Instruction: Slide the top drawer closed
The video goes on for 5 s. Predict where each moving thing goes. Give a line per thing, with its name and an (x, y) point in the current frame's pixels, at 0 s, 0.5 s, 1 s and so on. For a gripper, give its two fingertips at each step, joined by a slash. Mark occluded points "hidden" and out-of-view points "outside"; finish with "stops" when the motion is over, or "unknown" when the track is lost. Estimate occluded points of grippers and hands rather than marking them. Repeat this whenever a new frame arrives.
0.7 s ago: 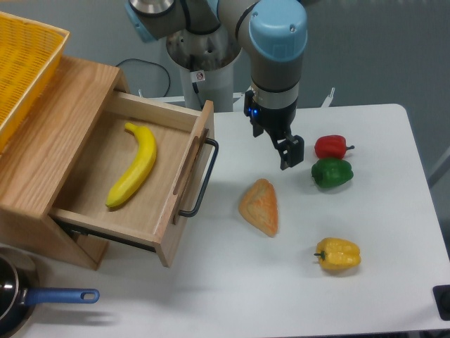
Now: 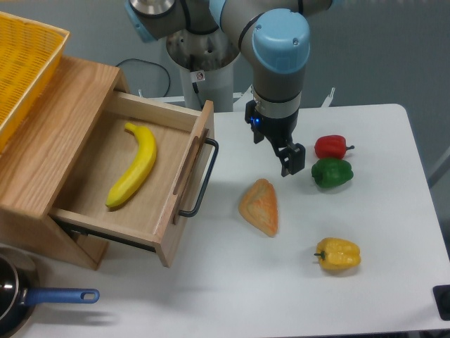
wooden drawer with black handle: (141, 176) (141, 176) (141, 176) (140, 176) (130, 174) (116, 170) (97, 165) (81, 161) (72, 159) (63, 156) (57, 155)
yellow banana: (135, 167) (135, 167) (135, 167) (134, 167) (124, 164) (110, 161) (92, 156) (79, 153) hidden hidden hidden
gripper: (285, 172)/(259, 142) (286, 183)/(253, 158) (278, 187)/(238, 169) (259, 188)/(218, 172) (247, 187)/(207, 171) (230, 186)/(190, 169) (209, 184)/(170, 166) (187, 183)/(148, 165) (175, 182)/(137, 163) (168, 182)/(130, 162) (163, 182)/(126, 161)

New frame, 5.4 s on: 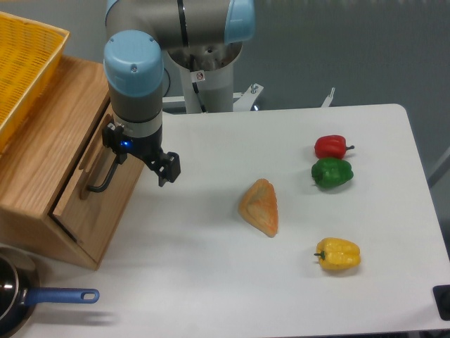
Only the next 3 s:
gripper: (162, 182)/(125, 161) (161, 182)/(124, 161) (157, 179)/(120, 158) (192, 184)/(155, 163) (237, 186)/(210, 158) (283, 194)/(262, 160) (300, 197)/(282, 162)

